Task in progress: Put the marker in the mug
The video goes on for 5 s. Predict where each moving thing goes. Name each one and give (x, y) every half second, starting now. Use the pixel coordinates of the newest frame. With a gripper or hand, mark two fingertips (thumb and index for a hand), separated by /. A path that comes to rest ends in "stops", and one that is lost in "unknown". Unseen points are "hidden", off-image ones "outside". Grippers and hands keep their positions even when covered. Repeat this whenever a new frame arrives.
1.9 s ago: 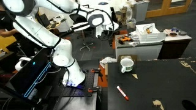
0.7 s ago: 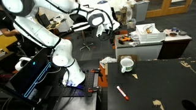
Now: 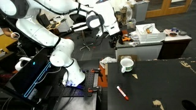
human hand on the left: (16, 34)/(17, 37) (17, 38)/(18, 41) (18, 42)/(20, 46) (19, 40)/(20, 43) (19, 38)/(21, 41) (20, 37)/(21, 41) (21, 39)/(22, 43) (20, 41)/(21, 45) (18, 42)/(19, 45) stops
gripper: (117, 49)/(122, 42) (116, 59)/(124, 52) (115, 66)/(124, 61) (116, 73)/(126, 69) (117, 80)/(127, 76) (117, 81)/(127, 77) (119, 85)/(129, 81) (121, 89)/(131, 85) (123, 93)/(133, 89) (123, 96)/(133, 92) (125, 96)/(131, 93)

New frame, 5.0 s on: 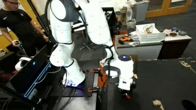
red and white marker: (124, 92) (125, 92) (124, 92) (122, 90) (123, 87) (126, 81) (124, 65) (125, 62) (127, 60) (129, 58) (132, 58)
human hand on the left: (17, 42)/(18, 46) (17, 42)/(18, 46) (13, 37)/(16, 41) (10, 31)/(13, 35) (12, 29)/(15, 32) (15, 25)/(19, 29) (19, 28)/(22, 30) (23, 28)/(27, 30) (29, 28)/(32, 31) (33, 28)/(37, 31) (34, 29)/(37, 32)
gripper: (125, 96)/(131, 93) (125, 95)/(130, 93) (126, 95)/(128, 94) (123, 93)/(125, 92) (124, 90)/(126, 89) (128, 83)/(130, 82) (127, 67)/(129, 65) (124, 58)/(125, 56) (126, 56)/(128, 56) (132, 58)/(133, 57) (135, 58)/(136, 57)

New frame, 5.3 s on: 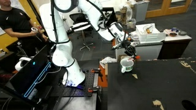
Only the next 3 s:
red and white marker: (133, 59) (133, 61) (132, 63) (130, 64) (128, 65) stops
human hand on the left: (34, 30)/(37, 32) (34, 30)/(37, 33) (34, 30)/(37, 33) (31, 29)/(34, 32) (28, 27)/(31, 30) (22, 27)/(26, 30) (19, 28)/(23, 31)
gripper: (135, 59)/(136, 58) (135, 61)/(135, 60) (134, 63)/(135, 62) (132, 65)/(134, 63) (130, 64)/(134, 60) (127, 61)/(132, 57) (122, 64)/(128, 59)

